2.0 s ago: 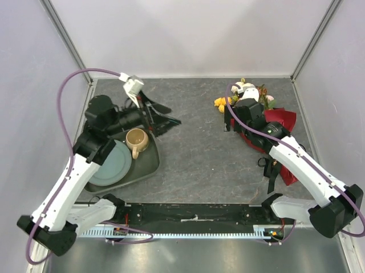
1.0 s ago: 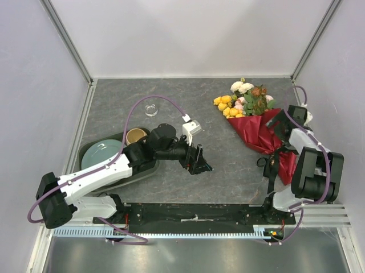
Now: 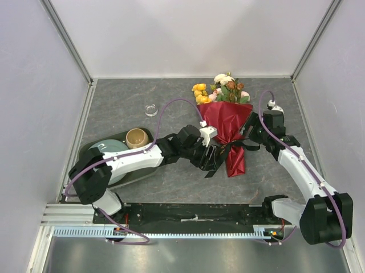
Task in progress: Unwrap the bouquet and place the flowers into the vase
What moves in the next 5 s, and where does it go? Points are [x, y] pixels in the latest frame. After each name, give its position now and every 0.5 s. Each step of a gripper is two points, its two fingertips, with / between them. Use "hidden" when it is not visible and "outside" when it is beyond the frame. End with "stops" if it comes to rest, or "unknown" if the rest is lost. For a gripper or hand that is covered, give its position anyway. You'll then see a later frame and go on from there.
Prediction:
robot's left gripper: [207, 163]/[216, 168] [223, 157]/[227, 160] [221, 155]/[226, 157] [220, 157]/[226, 161] [218, 156]/[226, 161] [211, 141]/[221, 148] [203, 151]/[210, 154] [207, 157]/[212, 158] [208, 156]/[213, 158] [207, 157]/[214, 159] [219, 155]/[223, 157]
robot's right gripper: [240, 130]/[256, 137] [240, 138]/[254, 144] [239, 137]/[253, 143] [237, 139]/[251, 145] [236, 138]/[251, 144] [219, 144]/[232, 145] [218, 149]/[226, 151] [220, 155]/[228, 159] [219, 156]/[225, 160] [221, 157]/[222, 157] [226, 157]/[226, 157]

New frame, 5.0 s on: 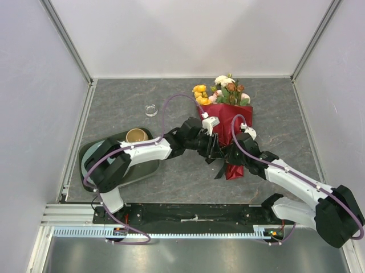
black ribbon with gold lettering: [228, 154] [228, 154] [228, 155] [228, 155] [231, 153] [234, 149] [229, 149] [216, 148] [211, 148] [218, 148] [230, 148]
robot's left gripper: [219, 155]/[223, 157] [219, 154]/[224, 157] [219, 152]/[224, 156] [221, 157]/[225, 159] [223, 157]/[223, 157] [216, 159]/[216, 159] [189, 159]/[189, 159] [160, 150]/[160, 150] [148, 146]/[148, 146] [153, 153]/[153, 153] [162, 159]/[162, 159]
robot's right gripper: [226, 157]/[226, 157] [229, 157]/[229, 157] [229, 157]/[229, 157] [229, 157]/[229, 157] [235, 154]/[235, 154] [250, 144]/[250, 144] [254, 140]/[254, 140] [259, 137]/[259, 137] [266, 134]/[266, 134] [272, 125]/[272, 125] [312, 99]/[312, 99]

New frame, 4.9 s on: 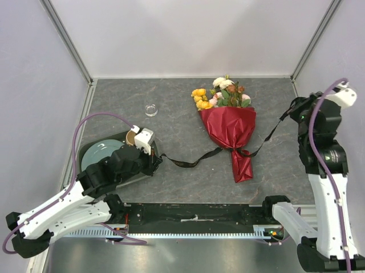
black ribbon with gold lettering: [230, 148] [229, 148] [229, 148] [221, 156] [224, 158] [227, 158] stops
robot's left gripper: [162, 160]/[162, 160] [164, 161]/[164, 161] [170, 166]/[170, 166] [174, 161]/[189, 170] [213, 159]/[216, 161] [232, 152]/[234, 153] [235, 149]/[238, 149] [231, 150]/[235, 152] [231, 150]/[234, 151] [234, 149]/[235, 149] [237, 150]/[237, 150]
robot's right gripper: [300, 100]/[300, 100] [319, 90]/[319, 90] [320, 111]/[320, 111] [296, 122]/[311, 138] [229, 144]/[237, 147] [243, 152]/[244, 152] [244, 153]/[245, 154] [244, 156]/[245, 156] [243, 156]/[244, 156] [243, 156]/[244, 156] [243, 151]/[245, 151]

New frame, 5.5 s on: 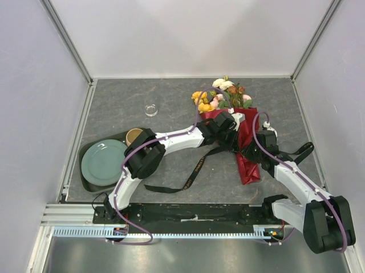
robot's left gripper: [238, 150]/[238, 150] [240, 152]/[241, 152] [242, 150]/[246, 151] [241, 150]/[245, 151] [242, 152]/[245, 153] [244, 152]/[244, 152] [242, 149]/[242, 149] stops
robot's right gripper: [242, 153]/[243, 153] [246, 154]/[246, 154] [248, 155]/[249, 156] [248, 156]/[249, 156] [248, 156]/[249, 156] [249, 156]/[250, 156] [251, 155]/[251, 155] [248, 154]/[249, 154] [244, 147]/[247, 149] [242, 146]/[245, 149] [246, 149]/[246, 149]

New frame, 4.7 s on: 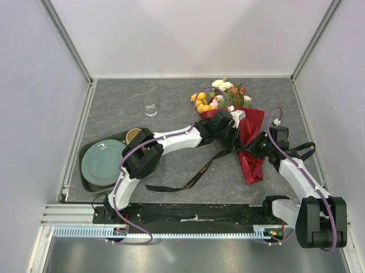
black ribbon with gold lettering: [230, 159] [231, 158] [233, 156] [236, 155] [240, 153] [243, 145] [246, 125] [238, 100] [207, 91] [173, 117] [173, 137]
robot's left gripper: [242, 149]/[242, 149] [240, 148]/[240, 148] [235, 149]/[235, 149] [235, 149]/[235, 149] [241, 145]/[241, 145] [246, 136]/[246, 136] [253, 105]/[253, 105] [243, 60]/[243, 60] [190, 20]/[190, 20] [189, 60]/[189, 60] [166, 93]/[166, 93]
robot's right gripper: [243, 147]/[245, 149] [247, 149]/[247, 149] [255, 152]/[255, 152] [261, 149]/[261, 149] [254, 142]/[260, 146] [246, 149]/[252, 153] [246, 140]/[258, 146] [248, 138]/[262, 145] [248, 139]/[262, 146] [247, 138]/[260, 145] [246, 137]/[259, 144]

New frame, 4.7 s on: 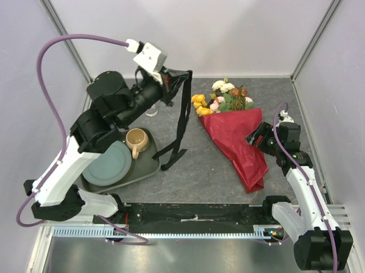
red wrapping paper: [240, 142] [240, 142] [240, 142] [240, 142] [240, 142] [240, 141] [243, 139] [252, 130] [253, 128] [251, 131] [245, 137]
bunch of yellow, white and pink flowers: [225, 104] [225, 104] [225, 104] [225, 104] [225, 104] [225, 104] [225, 102] [229, 97] stops
black ribbon with gold lettering: [179, 130] [169, 143] [163, 159] [173, 175] [174, 178] stops
robot's left gripper: [187, 74]/[187, 74] [157, 103]/[157, 103] [169, 121]/[169, 121] [182, 156]/[182, 156] [173, 173]/[174, 173] [171, 173]/[174, 174] [167, 172]/[175, 174] [173, 170]/[181, 172] [180, 166]/[188, 170] stops
robot's right gripper: [246, 137]/[259, 144] [246, 137]/[259, 143] [246, 136]/[259, 143] [245, 136]/[259, 142] [232, 136]/[247, 138] [206, 156]/[216, 154] [205, 145]/[216, 144] [219, 128]/[231, 129] [234, 108]/[250, 112] [272, 113]/[285, 125] [230, 141]/[241, 148]

